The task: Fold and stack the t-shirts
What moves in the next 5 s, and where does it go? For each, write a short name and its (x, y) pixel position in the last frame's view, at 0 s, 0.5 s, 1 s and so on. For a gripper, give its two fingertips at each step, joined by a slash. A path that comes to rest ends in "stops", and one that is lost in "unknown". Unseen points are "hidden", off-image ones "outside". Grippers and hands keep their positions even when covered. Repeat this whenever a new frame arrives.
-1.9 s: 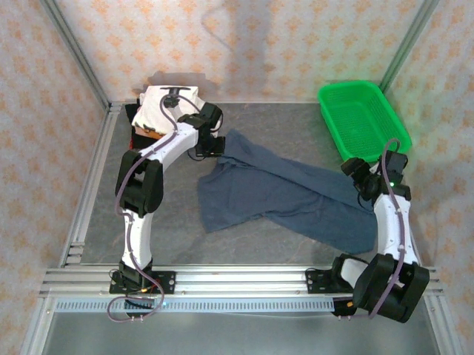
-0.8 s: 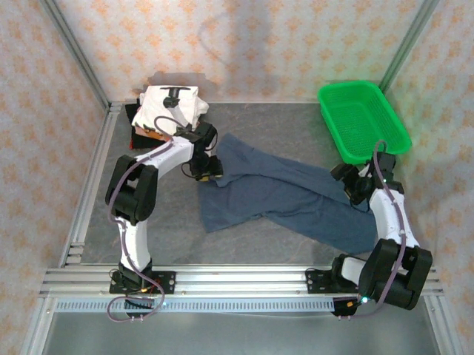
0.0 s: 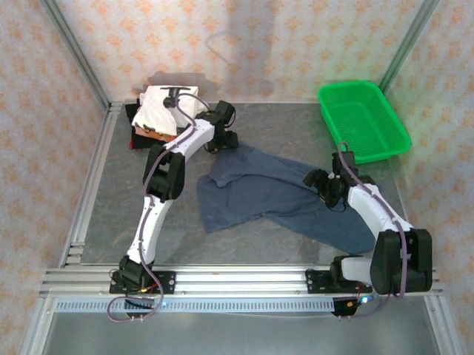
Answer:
dark blue t-shirt: (284, 195) (283, 195) (269, 188) (261, 183) (261, 183) (260, 183) (259, 182) stops
robot's left gripper: (217, 148)/(232, 146) (218, 145)/(218, 145) (191, 147)/(201, 144) (197, 135)/(214, 137) (209, 173)/(218, 178) (214, 169)/(220, 174) (214, 168)/(219, 172) (212, 163)/(215, 165) (213, 164)/(213, 164) (212, 161)/(212, 161) (217, 162)/(217, 162)
robot's right gripper: (307, 183)/(321, 196) (306, 182)/(322, 194) (303, 164)/(318, 174) (289, 160)/(310, 172) (285, 168)/(305, 179) (285, 168)/(305, 179) (285, 170)/(305, 181) (285, 170)/(305, 182) (285, 170)/(304, 182) (280, 169)/(299, 181) (253, 179)/(271, 191)

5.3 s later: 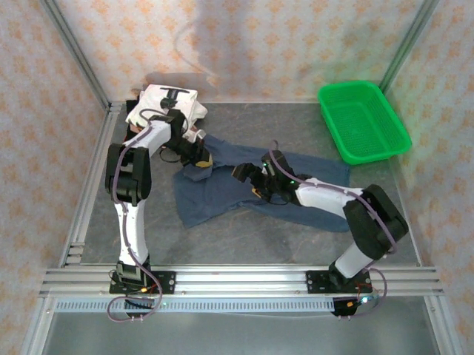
robot's left gripper: (211, 164)/(211, 164) (198, 169)/(205, 164) (176, 179)/(187, 174) (180, 181)/(187, 176) (185, 174)/(191, 169) (185, 171)/(192, 166) (182, 181)/(193, 170) (184, 181)/(191, 166) (192, 178)/(195, 157) (190, 174)/(190, 153) (165, 172)/(163, 152)
robot's right gripper: (236, 175)/(253, 188) (216, 171)/(230, 186) (212, 169)/(219, 177) (207, 168)/(214, 174) (208, 168)/(208, 169) (207, 167)/(207, 167) (204, 158)/(204, 158) stops

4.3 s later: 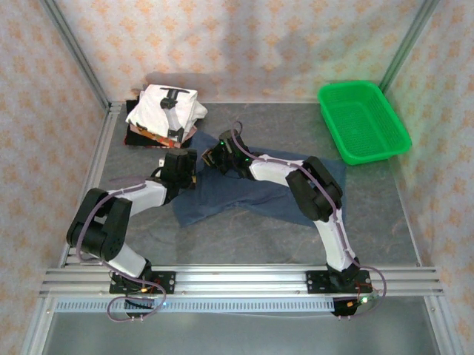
robot's left gripper: (193, 175)/(194, 154) (175, 176)/(174, 155) (176, 175)/(175, 154) (182, 157)/(186, 137) (190, 167)/(201, 152) (191, 166)/(197, 161) (191, 176)/(196, 174) (196, 155)/(210, 153) (221, 168)/(227, 170) (220, 165)/(225, 167) (220, 170)/(225, 172)
robot's right gripper: (204, 158)/(204, 158) (204, 159)/(204, 159) (205, 158)/(205, 158) (209, 163)/(209, 163) (213, 172)/(213, 172) (207, 166)/(213, 171) (215, 149)/(222, 156) (228, 146)/(241, 157) (247, 152)/(263, 165) (255, 154)/(271, 167) (255, 155)/(271, 168)

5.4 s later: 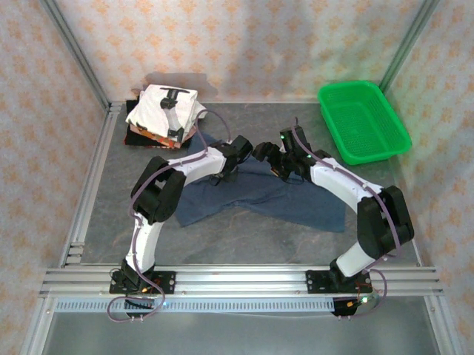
robot's left gripper: (218, 171)/(223, 173) (209, 167)/(215, 169) (209, 162)/(214, 164) (212, 165)/(212, 165) (213, 165)/(213, 165) (223, 174)/(223, 174) (213, 186)/(226, 186) (191, 177)/(201, 174) (188, 181)/(195, 179) (185, 179)/(191, 177) (177, 174)/(191, 169)
robot's right gripper: (255, 155)/(271, 168) (254, 157)/(270, 169) (253, 156)/(269, 169) (253, 156)/(268, 169) (252, 156)/(267, 169) (252, 156)/(267, 169) (250, 159)/(265, 172) (227, 175)/(234, 180) (230, 178)/(233, 180) (235, 182)/(235, 182) (238, 170)/(247, 175)

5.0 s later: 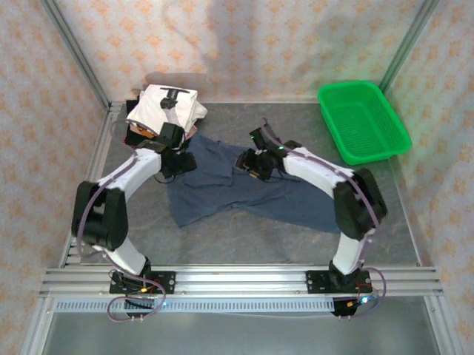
dark blue t-shirt: (250, 184) (250, 184) (250, 184) (250, 185) (250, 185) (252, 183) (253, 180) (253, 177) stops
robot's left gripper: (176, 171)/(191, 166) (162, 207)/(180, 197) (169, 222)/(183, 212) (172, 225)/(179, 219) (178, 207)/(178, 206) (179, 190)/(179, 190) (190, 161)/(190, 161) (197, 150)/(198, 150) (201, 142)/(201, 142) (196, 140)/(206, 132) (171, 158)/(181, 150)
robot's right gripper: (240, 167)/(251, 173) (313, 194)/(332, 209) (325, 223)/(342, 239) (326, 220)/(333, 228) (332, 221)/(332, 222) (335, 213)/(336, 213) (337, 194)/(337, 194) stops

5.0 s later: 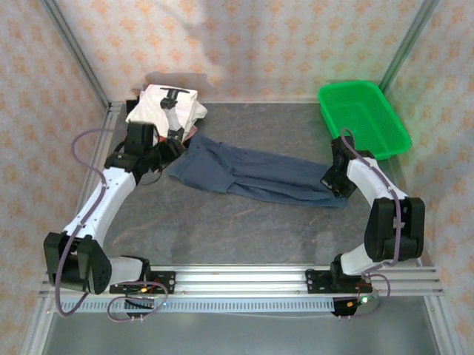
dark blue t-shirt: (253, 175) (253, 175) (253, 175) (253, 175) (254, 174) (253, 175) (250, 183) (246, 190) (247, 185) (250, 182) (255, 181)
robot's left gripper: (171, 157)/(181, 149) (180, 186)/(187, 180) (181, 185)/(186, 181) (181, 184)/(186, 181) (184, 174)/(184, 174) (175, 170)/(175, 170) (161, 201)/(161, 201) (156, 216)/(156, 216) (161, 184)/(161, 184) (168, 163)/(168, 163) (189, 143)/(189, 143)
robot's right gripper: (335, 191)/(335, 191) (335, 193)/(335, 193) (335, 193)/(335, 193) (335, 193)/(335, 193) (335, 192)/(335, 192) (338, 191)/(338, 191) (339, 217)/(339, 217) (340, 222)/(340, 222) (345, 214)/(345, 214) (347, 207)/(347, 207) (350, 206)/(350, 206)

